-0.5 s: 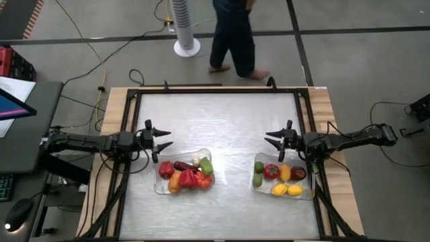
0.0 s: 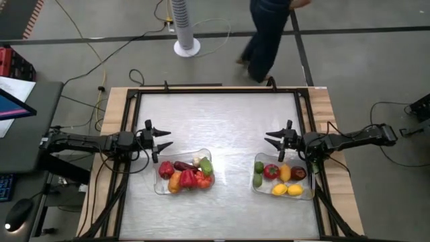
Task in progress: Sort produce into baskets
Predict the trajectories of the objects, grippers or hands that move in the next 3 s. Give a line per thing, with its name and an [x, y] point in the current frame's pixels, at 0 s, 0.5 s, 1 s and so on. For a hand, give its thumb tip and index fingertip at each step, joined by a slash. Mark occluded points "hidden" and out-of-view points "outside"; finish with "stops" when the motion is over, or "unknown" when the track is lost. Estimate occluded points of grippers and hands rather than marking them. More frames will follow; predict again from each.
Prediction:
hand on the left: outside outside [5, 212]/[15, 214] [18, 202]/[29, 203] stops

